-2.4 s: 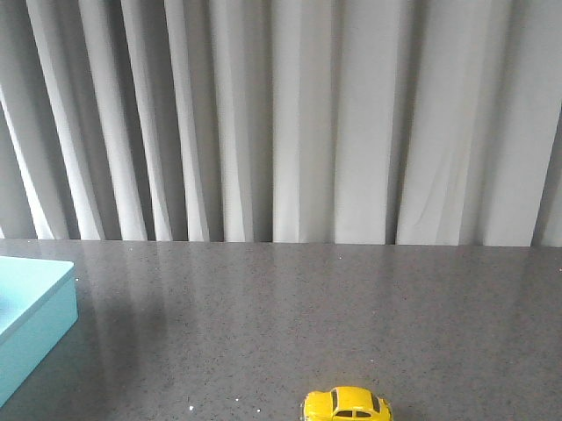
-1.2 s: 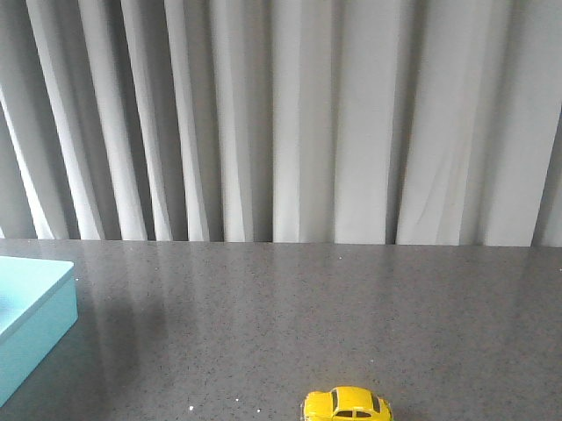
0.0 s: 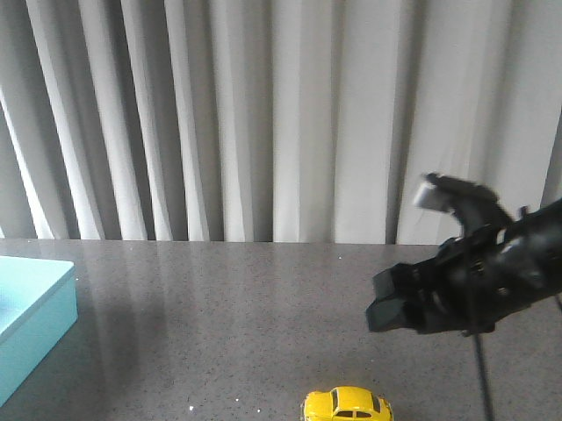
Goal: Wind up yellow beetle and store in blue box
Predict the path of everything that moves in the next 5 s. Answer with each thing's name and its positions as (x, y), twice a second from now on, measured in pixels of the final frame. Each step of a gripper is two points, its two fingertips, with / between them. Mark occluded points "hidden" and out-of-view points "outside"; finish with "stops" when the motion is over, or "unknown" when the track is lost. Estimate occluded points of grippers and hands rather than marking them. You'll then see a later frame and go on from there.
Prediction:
yellow toy beetle car: (347, 409) (347, 409) (344, 409) (365, 409) (388, 410) (473, 412) (553, 416) (463, 399) (160, 383) (87, 392) (84, 394)
robot's right gripper: (391, 320)/(427, 321) (356, 377)/(393, 375) (354, 392)/(390, 391) (362, 403)/(399, 402) (397, 405)/(435, 403) outside outside (557, 356)/outside outside outside outside

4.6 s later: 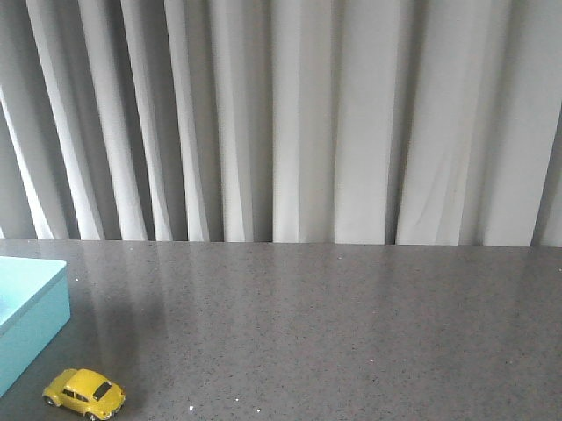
robot's left gripper: outside outside outside outside outside outside outside outside (19, 289)/(37, 326) (72, 348)/(76, 387) (77, 364)/(79, 398)

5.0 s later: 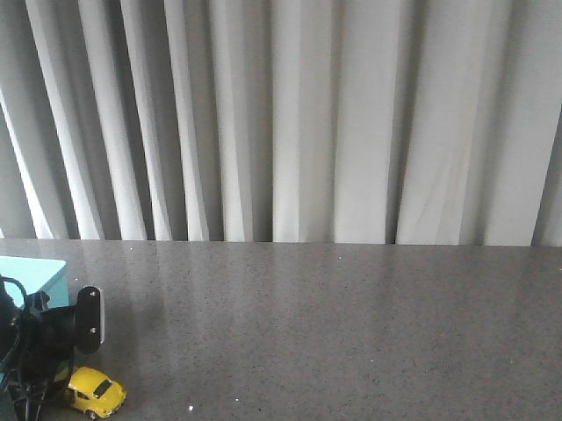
yellow toy beetle car: (86, 392) (109, 385) (127, 371) (129, 335) (131, 313) hidden hidden hidden hidden hidden hidden
robot's left gripper: (77, 365)/(79, 399) (110, 369)/(110, 402) (131, 367)/(132, 398) (132, 338)/(136, 362) (61, 272)/(72, 294) outside outside outside outside outside outside

